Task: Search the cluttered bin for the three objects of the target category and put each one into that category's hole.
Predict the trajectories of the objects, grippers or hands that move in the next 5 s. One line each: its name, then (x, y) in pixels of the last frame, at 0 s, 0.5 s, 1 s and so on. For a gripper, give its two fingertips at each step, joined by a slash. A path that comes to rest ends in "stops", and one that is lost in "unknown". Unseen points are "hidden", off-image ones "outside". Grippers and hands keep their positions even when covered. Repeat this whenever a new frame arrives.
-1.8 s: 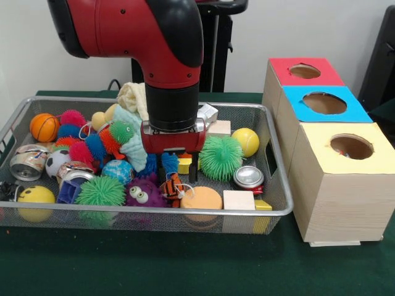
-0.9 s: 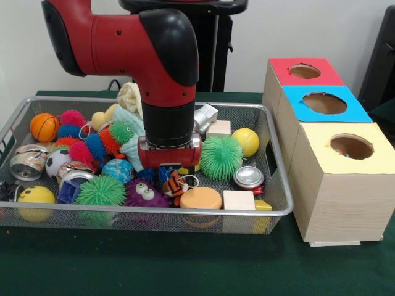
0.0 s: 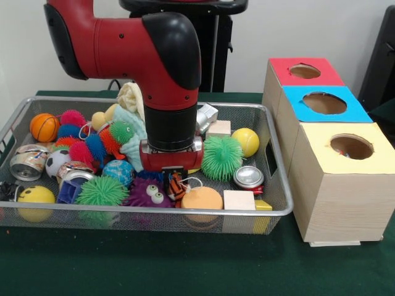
small tiger plush toy: (177, 188) (179, 166) (180, 127) (179, 117) (182, 123) (188, 146) (188, 147) (188, 147) (186, 145) (184, 144) (186, 148)
purple spiky toy with eyes: (149, 198) (154, 192) (165, 166) (166, 157) (178, 159) (200, 175) stops
gripper: (176, 200)/(172, 201) (178, 174)/(173, 174) (178, 137)/(173, 137) (180, 126)/(175, 126) (180, 119)/(168, 119) (185, 111)/(163, 111) (189, 114)/(166, 113) (194, 137)/(171, 136) (184, 141)/(163, 141) (180, 139)/(159, 138) (185, 146)/(164, 145)

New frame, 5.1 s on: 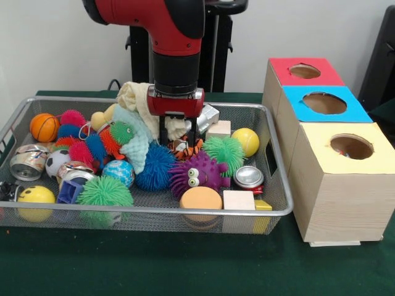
small tiger plush toy: (186, 149) (185, 149) (185, 148) (186, 138) (195, 107) (201, 99) (212, 97) (237, 87) (249, 75) (267, 62) (220, 97)
cream knitted cloth: (151, 110) (152, 110) (152, 110) (152, 105) (155, 95) (156, 104) stops
gripper: (185, 146)/(164, 146) (180, 146)/(171, 145) (177, 145)/(177, 145) (177, 132)/(177, 132) (186, 96)/(186, 96) (192, 88)/(192, 88) (197, 90)/(197, 90) (229, 80)/(229, 80) (242, 66)/(242, 66) (268, 49)/(268, 49) (283, 24)/(283, 24)

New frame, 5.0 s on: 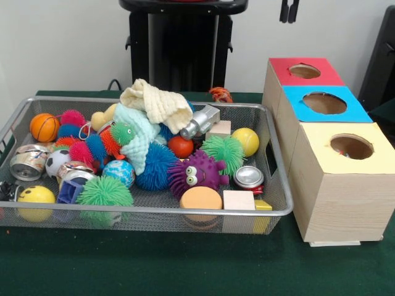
small tiger plush toy: (220, 97) (211, 100) stops
gripper: (283, 22)/(283, 22) (277, 19)/(277, 19) (268, 22)/(268, 22) (218, 45)/(218, 45) (199, 71)/(188, 69) (208, 67)/(191, 64) (214, 66)/(197, 64) (214, 69)/(198, 68) (216, 71)/(201, 70) (218, 78)/(203, 77) (218, 87)/(203, 87)

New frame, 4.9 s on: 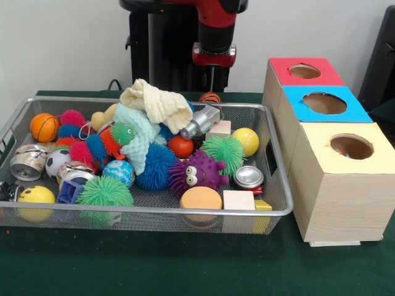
small tiger plush toy: (210, 101) (210, 101) (210, 101) (210, 101) (210, 101) (208, 103) (205, 107) stops
gripper: (218, 86)/(203, 85) (217, 93)/(201, 92) (216, 96)/(201, 96) (216, 98)/(201, 98) (216, 98)/(201, 98) (215, 101)/(201, 100) (208, 102)/(208, 102) (208, 102)/(208, 102) (207, 79)/(207, 79) (205, 67)/(205, 67) (215, 71)/(198, 70)

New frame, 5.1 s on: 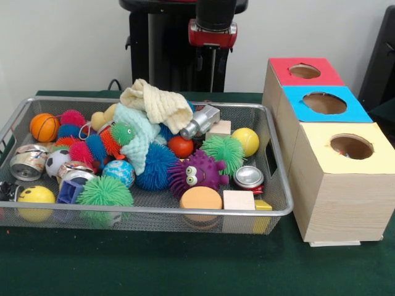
small tiger plush toy: (205, 109) (205, 109) (205, 109) (205, 109) (205, 109) (205, 109) hidden hidden hidden hidden (210, 101)
gripper: (215, 71)/(198, 70) (216, 71)/(199, 71) (214, 80)/(197, 79) (212, 89)/(195, 88) (210, 98)/(193, 97) (210, 112)/(193, 112) (212, 123)/(195, 122) (213, 124)/(198, 124) (209, 124)/(205, 124) (209, 124)/(205, 124) (208, 118)/(204, 118)

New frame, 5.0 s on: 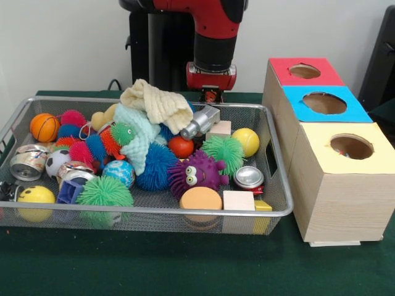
small tiger plush toy: (210, 101) (212, 94) (217, 85) (226, 74) (243, 57) (273, 41) (281, 31) (275, 30) (284, 34) (295, 34) (289, 38)
gripper: (208, 113)/(203, 113) (210, 103)/(205, 103) (216, 94)/(211, 94) (223, 84)/(218, 84) (242, 68)/(237, 67) (273, 51)/(267, 51) (278, 42)/(273, 42) (272, 42)/(267, 42) (283, 45)/(278, 45) (291, 45)/(286, 45) (285, 49)/(280, 49)

